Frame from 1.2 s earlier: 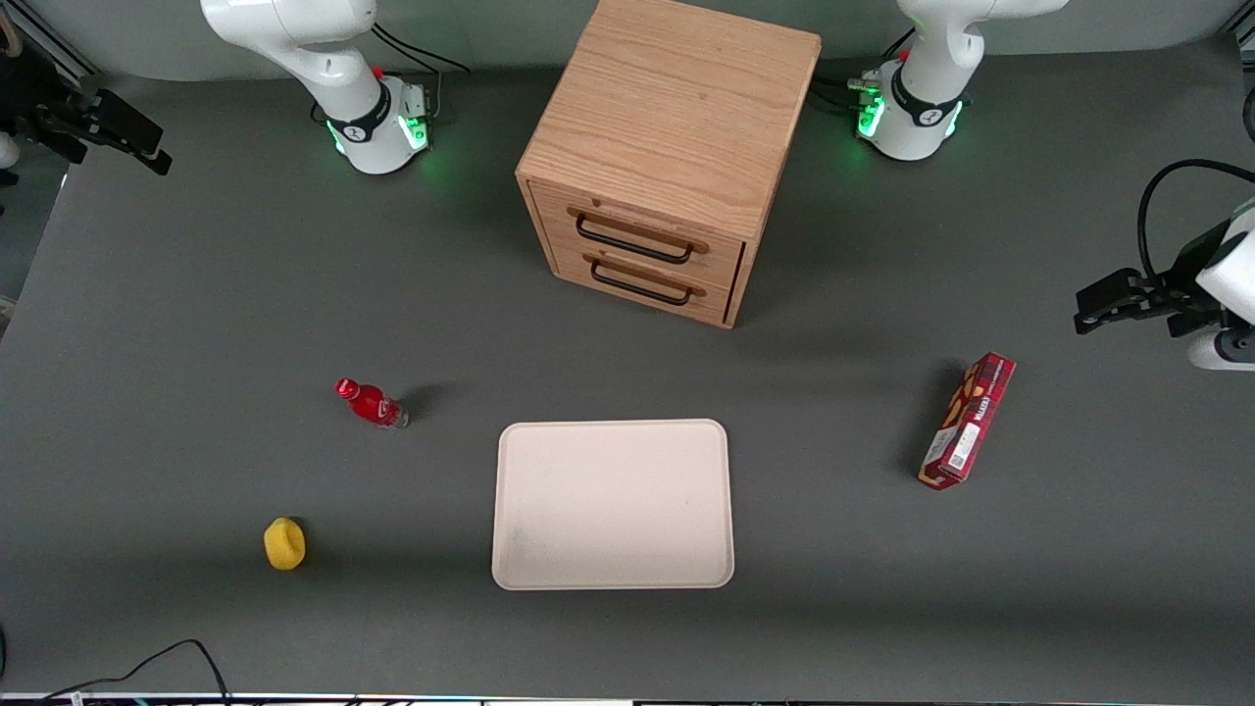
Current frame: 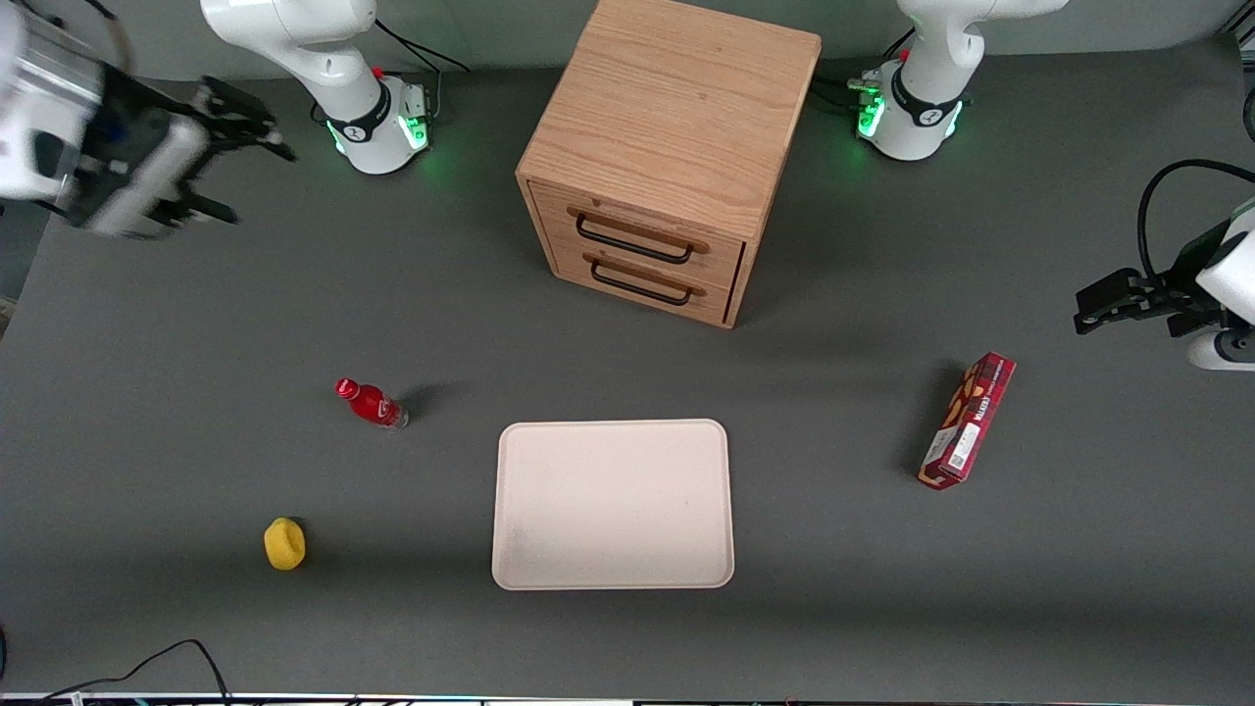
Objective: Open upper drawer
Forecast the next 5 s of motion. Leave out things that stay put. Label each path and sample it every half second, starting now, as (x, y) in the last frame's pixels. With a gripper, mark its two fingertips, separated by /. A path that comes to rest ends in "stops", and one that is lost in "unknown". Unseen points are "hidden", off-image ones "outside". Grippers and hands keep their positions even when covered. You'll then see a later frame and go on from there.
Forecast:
upper wooden drawer with black handle: (657, 161) (657, 161) (657, 161) (657, 161) (657, 161) (652, 175) (642, 205) (632, 233) (623, 258) (614, 283) (604, 306)
gripper: (234, 214)/(288, 158) (453, 263)/(474, 193) (563, 293)/(580, 230) (600, 301)/(621, 243) (622, 293)/(644, 237) (622, 301)/(644, 246) (604, 342)/(629, 289) (586, 378)/(614, 327) (567, 405)/(598, 355) (552, 432)/(584, 382) (529, 459)/(562, 411)

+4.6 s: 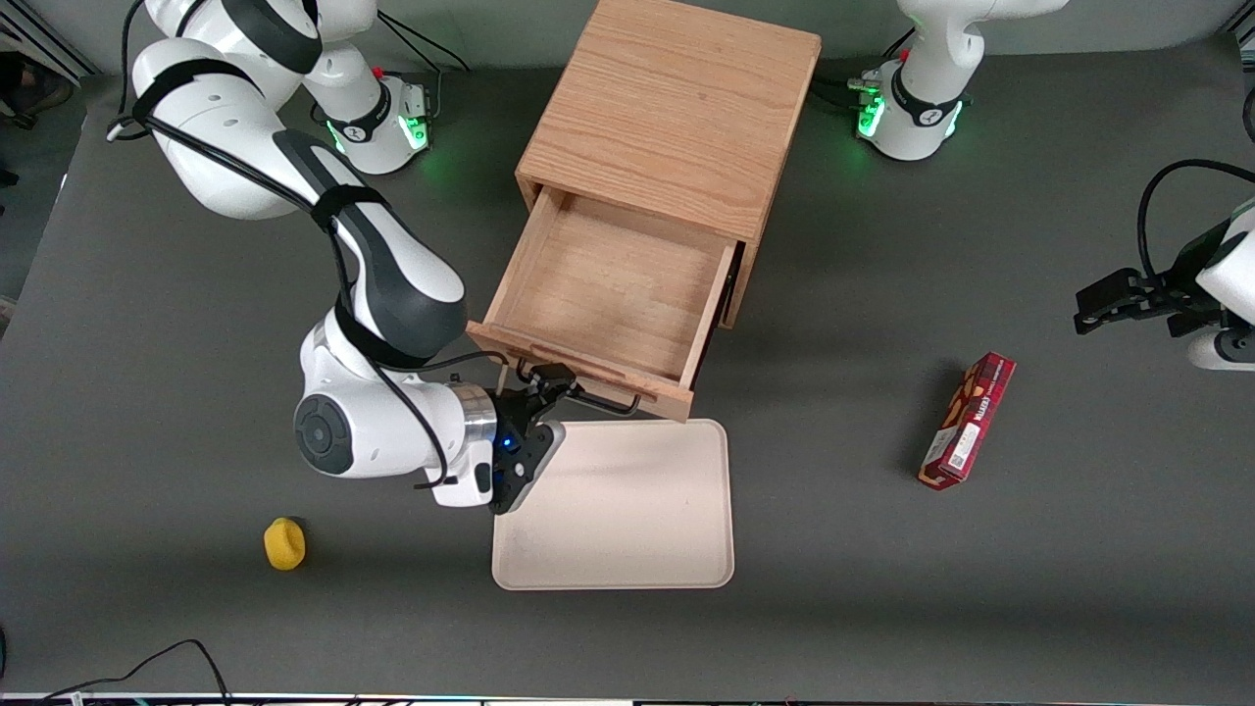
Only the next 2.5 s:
gripper: (547, 439)/(580, 390) (525, 461)/(558, 412) (513, 471)/(548, 417) (396, 370)/(456, 315) (178, 174)/(265, 154) (105, 170)/(179, 177)

